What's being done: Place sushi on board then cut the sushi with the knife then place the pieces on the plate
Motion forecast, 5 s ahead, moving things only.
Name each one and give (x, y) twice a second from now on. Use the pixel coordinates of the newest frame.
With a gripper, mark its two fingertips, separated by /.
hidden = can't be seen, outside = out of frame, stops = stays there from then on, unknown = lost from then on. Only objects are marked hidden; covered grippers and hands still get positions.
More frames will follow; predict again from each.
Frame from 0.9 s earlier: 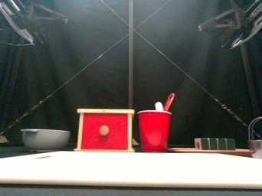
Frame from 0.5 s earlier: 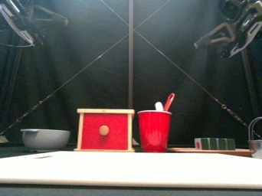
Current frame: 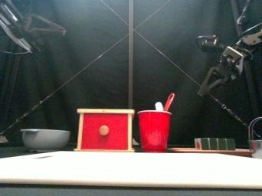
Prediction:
green toy sushi roll: (215, 144) (215, 144) (215, 144) (213, 140) (205, 123) (198, 99) (191, 75) (182, 73) (173, 78) (165, 93) (158, 100)
robot's left gripper: (57, 36)/(57, 36) (57, 40)/(57, 40) (57, 42)/(57, 42) (57, 43)/(57, 43) (57, 44)/(57, 44) (57, 44)/(57, 44) (57, 44)/(57, 44) (57, 45)/(57, 45) (55, 48)/(55, 48) (54, 52)/(54, 52) (52, 57)/(52, 57)
robot's right gripper: (197, 92)/(197, 93) (204, 114)/(203, 118) (209, 138)/(208, 139) (208, 149)/(207, 148) (202, 137)/(203, 139) (191, 95)/(192, 104) (185, 67)/(184, 84) (176, 59)/(176, 81) (166, 60)/(170, 85) (153, 74)/(164, 97) (142, 82)/(160, 103)

